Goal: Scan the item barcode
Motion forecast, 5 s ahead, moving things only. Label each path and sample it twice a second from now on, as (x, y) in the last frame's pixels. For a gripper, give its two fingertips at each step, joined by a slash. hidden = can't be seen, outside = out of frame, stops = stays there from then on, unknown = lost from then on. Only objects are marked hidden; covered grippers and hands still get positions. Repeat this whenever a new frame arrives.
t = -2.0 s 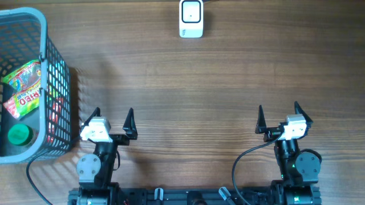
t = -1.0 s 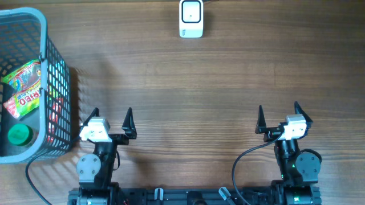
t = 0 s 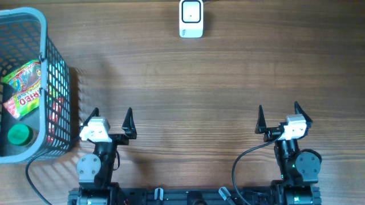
robot's left gripper: (98, 109)/(128, 109) (98, 109)/(128, 109) (102, 107)/(132, 110) (104, 107)/(135, 114) (108, 91)/(138, 96) (116, 91)/(144, 97) (116, 90)/(144, 96) (110, 72)/(140, 76) (62, 40)/(97, 32) outside outside

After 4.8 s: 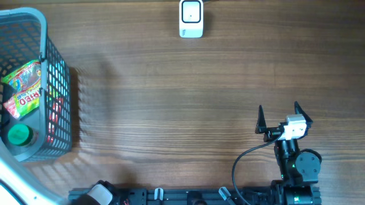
small jar with green lid: (22, 135) (22, 135) (22, 135) (22, 135) (22, 135) (22, 135) (31, 113) (45, 76) (60, 39) (89, 41) (127, 70)
robot's left gripper: outside outside/(3, 102) (7, 140)/(13, 110) (14, 152)/(21, 123) (19, 157)/(24, 129) (26, 159)/(30, 131) (26, 152)/(28, 136) (2, 126)/(4, 107) (13, 47)/(19, 24) (110, 50)/(128, 37) (146, 66)/(164, 58)

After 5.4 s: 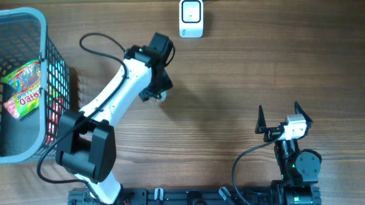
small jar with green lid: (157, 92) (156, 99) stops
green Haribo candy bag: (27, 89) (27, 89) (27, 89) (27, 89) (27, 89) (27, 89) (29, 88) (28, 83) (18, 59) (101, 66) (200, 101)
robot's left gripper: (148, 94)/(163, 87) (147, 105)/(162, 96) (147, 107)/(163, 97) (136, 102)/(160, 88) (69, 53)/(96, 26) outside (33, 104)/(34, 77) (41, 93)/(41, 93) outside (155, 52)/(155, 52) (194, 108)/(202, 106)

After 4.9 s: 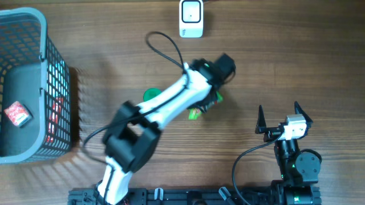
green Haribo candy bag: (201, 99) (199, 105) stops
teal wipes packet: (57, 79) (57, 79) (57, 79) (57, 79) (57, 78) (77, 78) (139, 79) (201, 81) (233, 86) (239, 95) (245, 103)
robot's left gripper: (195, 100)/(196, 100) (179, 69)/(211, 65) outside/(2, 32) (35, 105)/(39, 77) (53, 98)/(58, 73) (52, 90)/(52, 90) outside (189, 62)/(189, 62) (232, 101)/(232, 101) (231, 105)/(242, 104) (237, 99)/(237, 99)

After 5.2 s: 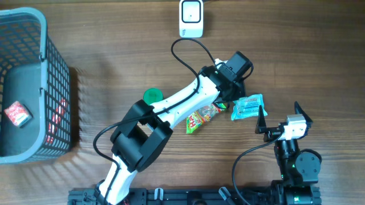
teal wipes packet: (248, 107) (248, 107) (242, 107) (239, 107) stops
small red and white pack: (18, 114) (18, 114) (18, 114) (18, 114) (18, 114) (18, 114) (18, 114) hidden hidden hidden (171, 42)
robot's left gripper: (237, 94)/(237, 94) (242, 103)/(242, 103) (242, 106)/(242, 106) (194, 44)/(227, 40) (6, 72)/(24, 35) (18, 118)/(15, 87) (26, 123)/(21, 96) (28, 128)/(23, 108) (24, 116)/(24, 116) (11, 58)/(11, 58) (158, 53)/(158, 53)

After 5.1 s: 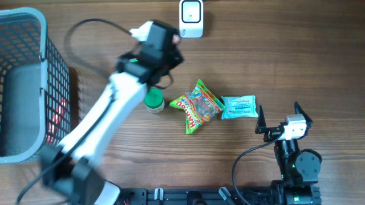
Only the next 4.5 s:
small red and white pack: (171, 42) (175, 65) (177, 83) stops
long red stick packet: (55, 120) (55, 120) (55, 120) hidden (55, 120) (55, 120) (55, 120) (52, 118) (3, 85) (95, 80)
robot's left gripper: (173, 55)/(173, 55) (181, 84)/(181, 84) (169, 61)/(197, 52) (32, 64)/(54, 31) (16, 126)/(0, 95) (47, 131)/(35, 110) (59, 131)/(51, 109) (53, 122)/(53, 122) outside (89, 70)/(90, 70)

